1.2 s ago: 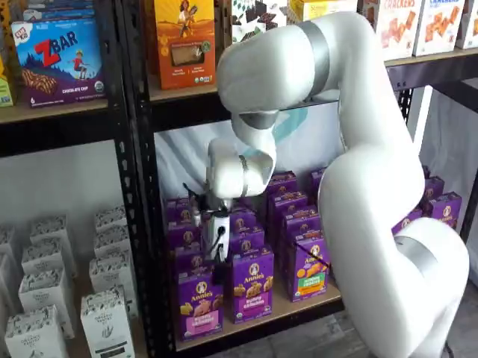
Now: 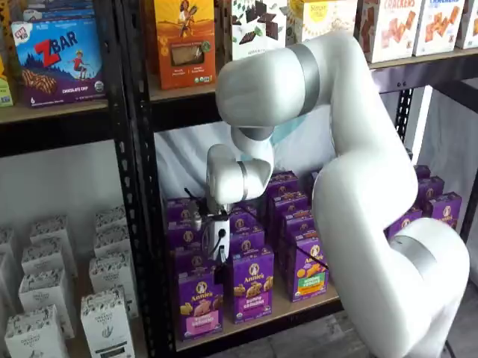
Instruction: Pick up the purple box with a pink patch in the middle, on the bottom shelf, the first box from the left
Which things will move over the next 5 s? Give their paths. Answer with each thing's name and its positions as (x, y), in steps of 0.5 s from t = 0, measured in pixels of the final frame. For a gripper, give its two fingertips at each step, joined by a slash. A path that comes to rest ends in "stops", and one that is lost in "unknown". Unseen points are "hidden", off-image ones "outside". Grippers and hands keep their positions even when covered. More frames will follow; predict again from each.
white robot gripper: (219, 283)/(213, 266) (217, 286)/(211, 268) (216, 291)/(210, 273) (215, 295)/(209, 277) (215, 296)/(209, 278) (215, 298)/(209, 280) (216, 297)/(210, 279) (215, 297)/(209, 279) (212, 300)/(206, 283) (210, 301)/(206, 289) (211, 299)/(208, 291)

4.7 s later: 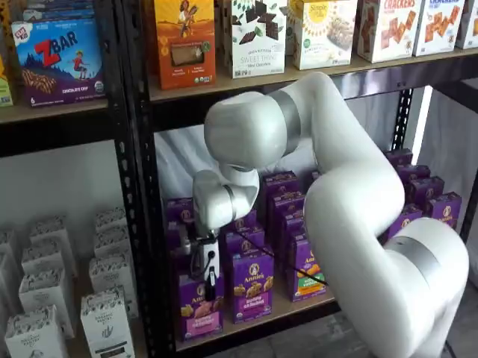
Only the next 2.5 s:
purple box with pink patch: (201, 306) (202, 308) (202, 308) (205, 308) (210, 306) (214, 302)
white robot gripper: (210, 301)/(207, 292) (211, 298)/(208, 291) (211, 298)/(208, 291) (215, 299)/(212, 291) (221, 295)/(218, 288) (226, 290)/(223, 283)

